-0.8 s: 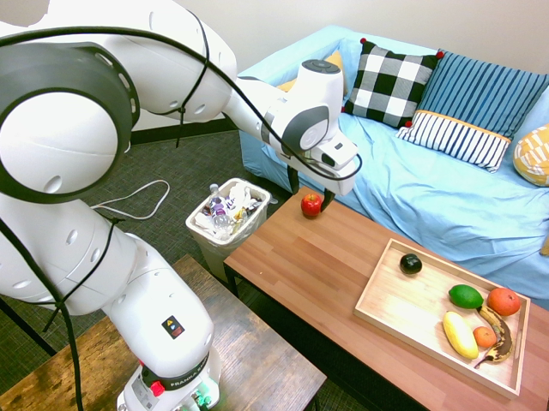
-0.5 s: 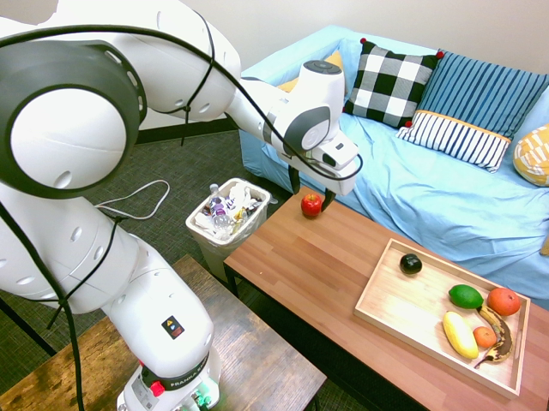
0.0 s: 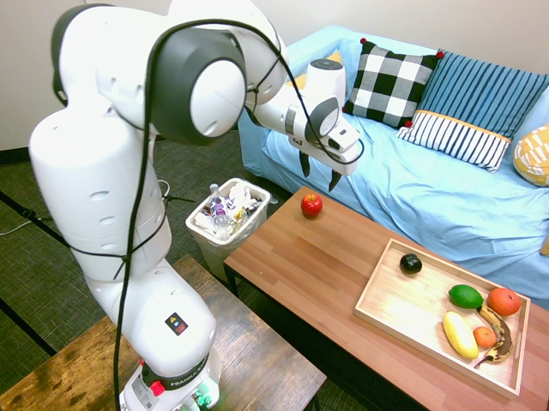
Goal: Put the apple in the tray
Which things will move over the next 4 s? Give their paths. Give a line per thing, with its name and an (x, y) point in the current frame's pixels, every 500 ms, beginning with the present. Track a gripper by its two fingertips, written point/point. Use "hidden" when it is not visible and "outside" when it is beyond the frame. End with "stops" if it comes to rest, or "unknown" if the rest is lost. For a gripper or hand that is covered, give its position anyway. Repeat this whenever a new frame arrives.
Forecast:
red apple: (311, 205) (311, 205) (311, 205) (311, 205) (311, 205) (334, 194) (375, 205) (409, 247) (416, 271)
gripper: (332, 187)/(310, 174) (331, 184)/(312, 173) (326, 193)/(309, 183) (324, 204)/(307, 194) (323, 209)/(306, 199) (324, 205)/(310, 195) (378, 202)/(363, 190) (418, 254)/(403, 236) (418, 293)/(406, 273)

